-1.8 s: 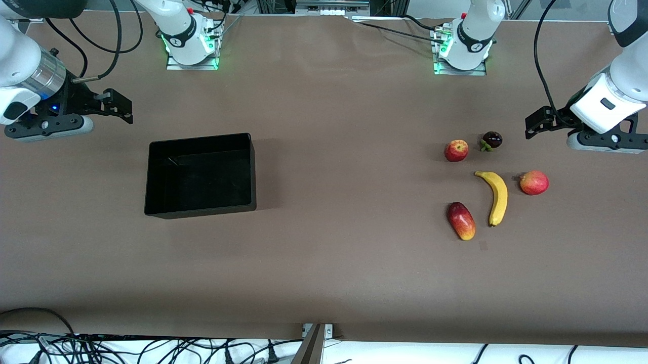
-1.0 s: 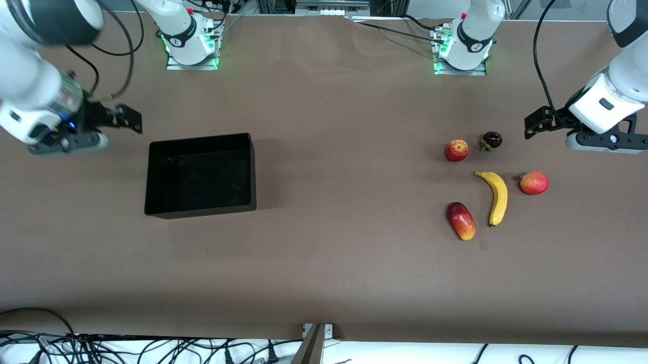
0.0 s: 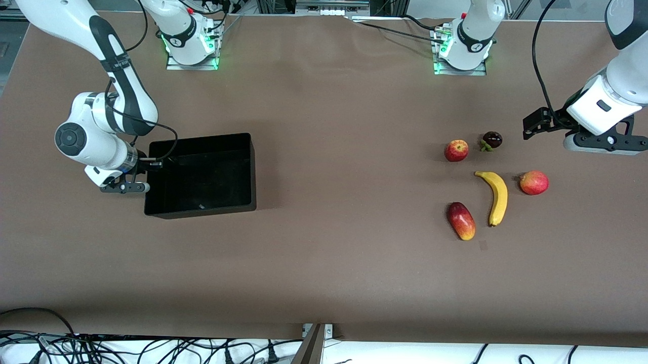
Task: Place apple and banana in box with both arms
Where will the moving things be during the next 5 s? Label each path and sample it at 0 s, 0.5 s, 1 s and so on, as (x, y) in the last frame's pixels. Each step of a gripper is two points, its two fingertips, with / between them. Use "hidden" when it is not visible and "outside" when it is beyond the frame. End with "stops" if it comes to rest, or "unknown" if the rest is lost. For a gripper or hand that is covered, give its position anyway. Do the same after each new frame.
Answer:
black box: (200, 176) (199, 182) (230, 183) (324, 177) (387, 176) (393, 179) stops
robot's left gripper: (526, 136)/(564, 139) (525, 137)/(564, 139) (525, 137)/(563, 140) (523, 138)/(562, 140) (511, 140)/(547, 143) (486, 137)/(518, 141) (467, 137)/(494, 146) (446, 141)/(470, 153) (447, 147)/(466, 157) (460, 145)/(478, 154) (453, 138)/(475, 145)
robot's right gripper: (145, 171)/(169, 171) (157, 174)/(159, 174) (177, 185)/(179, 185) (283, 170)/(284, 170) (339, 168)/(341, 168) (344, 169)/(347, 169) (332, 172)/(356, 173) (251, 169)/(285, 171) (154, 140)/(190, 139) (119, 121)/(155, 120) (106, 123)/(143, 122)

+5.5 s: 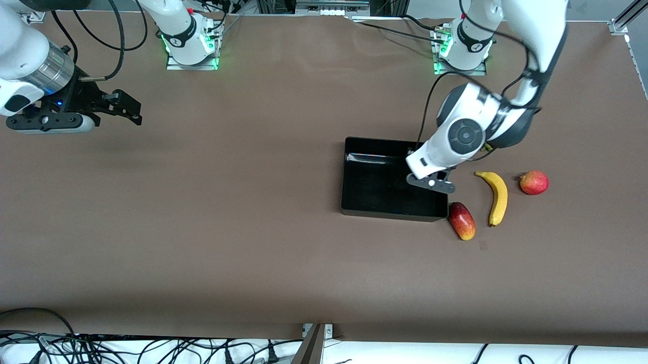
yellow banana: (496, 196) (496, 196) (496, 196) (496, 196) (497, 195) (497, 194) (460, 177) (415, 158) (400, 165) (384, 173) (378, 176)
robot's left gripper: (414, 160)/(433, 165) (404, 163)/(427, 169) (434, 160)/(465, 164) (492, 186)/(524, 192) (491, 198)/(515, 205) (495, 197)/(504, 200) (487, 178)/(498, 181) (407, 163)/(418, 165) (380, 176)/(390, 177) (380, 176)/(400, 178) (439, 171)/(473, 172)

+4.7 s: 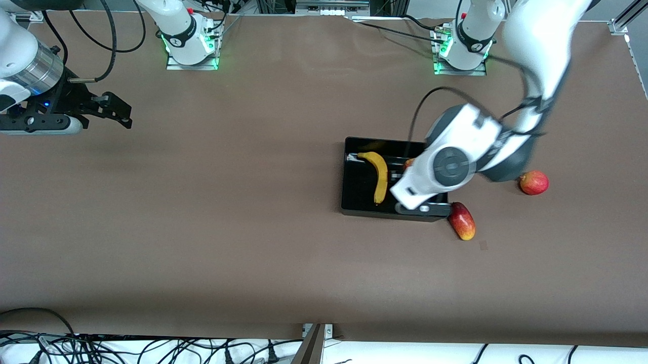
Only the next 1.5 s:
robot's left gripper: (398, 177)/(427, 178) (469, 168)/(506, 170) (526, 151)/(566, 156) (524, 125)/(565, 130)

